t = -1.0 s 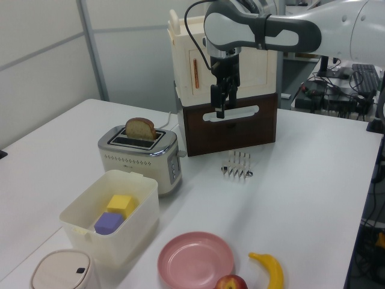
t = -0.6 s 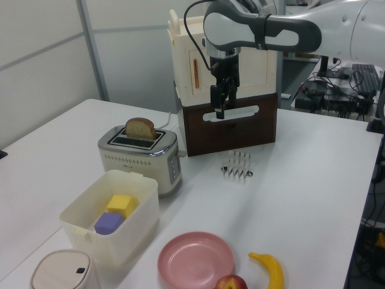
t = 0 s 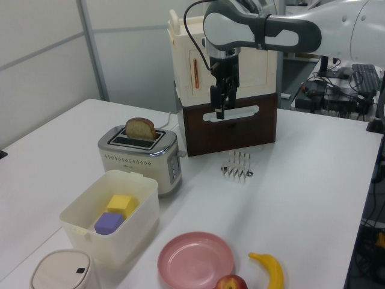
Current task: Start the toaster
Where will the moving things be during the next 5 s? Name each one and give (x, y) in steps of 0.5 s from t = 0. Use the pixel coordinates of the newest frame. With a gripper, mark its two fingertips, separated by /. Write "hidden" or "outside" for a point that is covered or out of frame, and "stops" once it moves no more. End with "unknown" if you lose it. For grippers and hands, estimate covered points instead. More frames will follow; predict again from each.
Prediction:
toaster lever: (182, 154) (182, 154) (182, 154) (182, 154) (182, 154) (182, 154) (182, 157) (182, 162) (183, 168) (182, 163) (182, 153)
slice of bread: (141, 132) (141, 132) (141, 132) (141, 132) (141, 132) (141, 132) (141, 134) (142, 139) (143, 144) (142, 141) (140, 131)
gripper: (232, 105)/(221, 118) (229, 113)/(225, 118) (227, 116)/(227, 116) (217, 116)/(217, 116) (198, 124)/(198, 124) (192, 141)/(191, 141) (187, 153)/(186, 153) (187, 161)/(187, 162) (181, 167)/(181, 167) (180, 162)/(180, 162) (185, 141)/(185, 141)

